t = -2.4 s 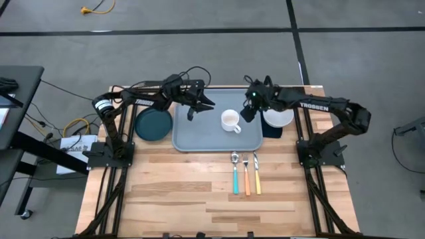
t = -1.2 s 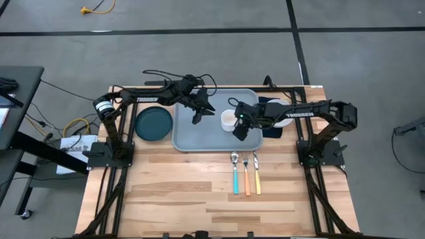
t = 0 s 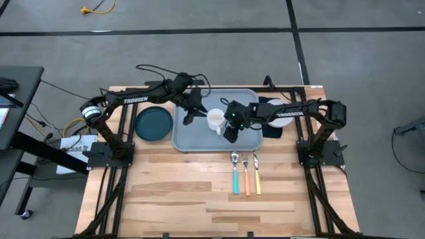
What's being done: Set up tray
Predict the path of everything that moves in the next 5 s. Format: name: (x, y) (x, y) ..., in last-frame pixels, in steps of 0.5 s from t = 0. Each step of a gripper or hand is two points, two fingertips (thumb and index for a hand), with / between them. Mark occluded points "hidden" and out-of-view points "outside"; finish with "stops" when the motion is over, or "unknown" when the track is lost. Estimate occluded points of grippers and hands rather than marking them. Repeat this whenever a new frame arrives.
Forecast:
white mug: (216, 120) (213, 118) (212, 118) (212, 118) (205, 117) (197, 114) (194, 113) (192, 112) (191, 111) (192, 108) (193, 104)
robot's left gripper: (207, 113)/(206, 117) (207, 114)/(206, 117) (204, 113)/(203, 116) (204, 115)/(203, 118) (203, 116)/(202, 119) (203, 115)/(202, 119) (202, 116)/(201, 119) (197, 124)/(197, 127) (189, 125)/(189, 129) (185, 115)/(186, 118) (184, 103)/(186, 106)
robot's right gripper: (226, 131)/(230, 124) (219, 123)/(223, 116) (219, 118)/(222, 112) (224, 124)/(228, 117) (210, 123)/(213, 115) (202, 118)/(205, 110) (204, 118)/(206, 111) (218, 114)/(220, 106) stops

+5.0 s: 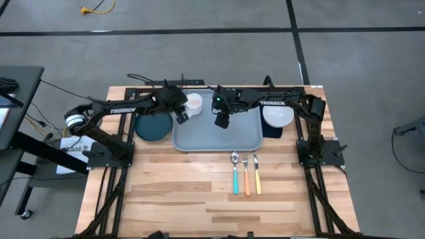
robot's left gripper: (184, 103)/(186, 106) (188, 103)/(190, 106) (185, 108)/(186, 111) (176, 93)/(178, 96) (183, 106)/(185, 109) (182, 103)/(184, 106) (183, 105)/(184, 108) (189, 108)/(190, 111) (188, 99)/(189, 103) (191, 103)/(192, 107) (191, 104)/(191, 107)
robot's right gripper: (219, 115)/(221, 107) (219, 115)/(222, 107) (219, 115)/(221, 107) (218, 115)/(221, 108) (218, 116)/(221, 108) (218, 116)/(221, 109) (218, 116)/(221, 109) (218, 107)/(221, 100) (213, 105)/(216, 98) (212, 105)/(215, 99) (203, 102)/(207, 96)

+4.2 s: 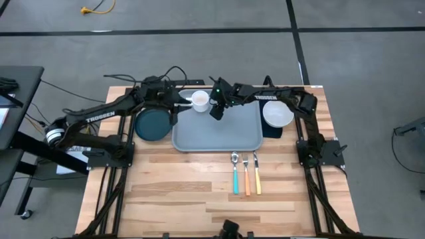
white mug: (200, 101) (197, 101) (195, 101) hidden hidden (189, 100) (192, 93) (199, 95) stops
hand on the right: outside outside outside outside outside outside outside outside (248, 227)/(257, 220) (240, 227)/(249, 221) (232, 227)/(240, 221)
robot's left gripper: (191, 103)/(191, 107) (191, 103)/(192, 107) (191, 104)/(191, 107) (195, 108)/(195, 112) (211, 102)/(213, 105) (210, 104)/(212, 107) (207, 103)/(209, 105) (208, 105)/(210, 107) (202, 103)/(204, 106) (188, 99)/(190, 102) (187, 101)/(189, 104)
robot's right gripper: (213, 108)/(216, 101) (208, 102)/(212, 96) (201, 101)/(204, 95) (202, 101)/(205, 95) (233, 83)/(239, 77) (243, 77)/(249, 71) (241, 79)/(247, 73) (241, 79)/(247, 73) (228, 89)/(233, 83) (217, 91)/(222, 86) (215, 91)/(218, 87)

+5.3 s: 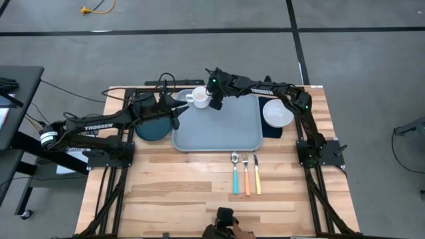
hand on the right: (228, 228)/(235, 221) (221, 231)/(226, 224) (216, 235)/(219, 228) (220, 237)/(224, 231) (232, 237)/(236, 231) (242, 235)/(251, 229) (261, 234)/(271, 229) outside outside outside outside
robot's left gripper: (188, 103)/(189, 107) (188, 104)/(190, 108) (188, 104)/(189, 108) (188, 105)/(189, 108) (189, 105)/(190, 108) (199, 106)/(200, 109) (205, 100)/(207, 103) (196, 93)/(198, 96) (195, 95)/(195, 99) (195, 96)/(196, 99) (188, 94)/(188, 98)
robot's right gripper: (213, 94)/(215, 89) (209, 96)/(209, 92) (201, 98)/(201, 95) (205, 94)/(206, 91) (216, 99)/(216, 96) (226, 91)/(227, 88) (243, 84)/(244, 82) (247, 83)/(248, 80) (246, 84)/(247, 81) stops

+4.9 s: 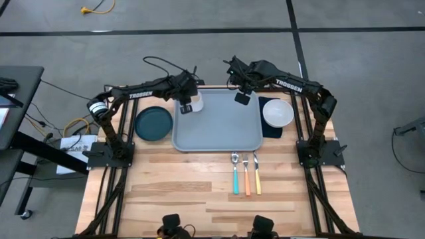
robot's left gripper: (189, 95)/(189, 99) (184, 91)/(185, 94) (183, 91)/(184, 95) (180, 101)/(181, 105) (167, 114)/(169, 117) (163, 128)/(164, 131) (161, 134)/(162, 137) (161, 138)/(162, 141) (161, 140)/(162, 143) (162, 138)/(163, 141) (161, 137)/(161, 137)
robot's right gripper: (245, 87)/(246, 84) (245, 87)/(246, 84) (245, 87)/(246, 84) (245, 88)/(246, 85) (242, 92)/(243, 89) (241, 96)/(242, 93) stops

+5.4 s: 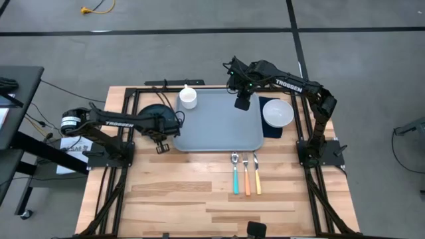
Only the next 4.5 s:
dark teal plate: (156, 121) (171, 122) (185, 124) (195, 125) stops
robot's left gripper: (160, 136)/(160, 136) (171, 135)/(171, 135) (182, 140)/(182, 140) (186, 141)/(186, 141) (187, 141)/(186, 143) (186, 137)/(184, 141) (186, 127)/(186, 131) (181, 117)/(182, 121) stops
robot's right gripper: (241, 96)/(242, 94) (241, 97)/(242, 94) (248, 101)/(249, 98) (248, 101)/(249, 98) (249, 101)/(250, 99) (255, 107)/(255, 104) (263, 107)/(264, 104) (260, 115)/(262, 112) (261, 125)/(262, 121) (266, 127)/(270, 119)

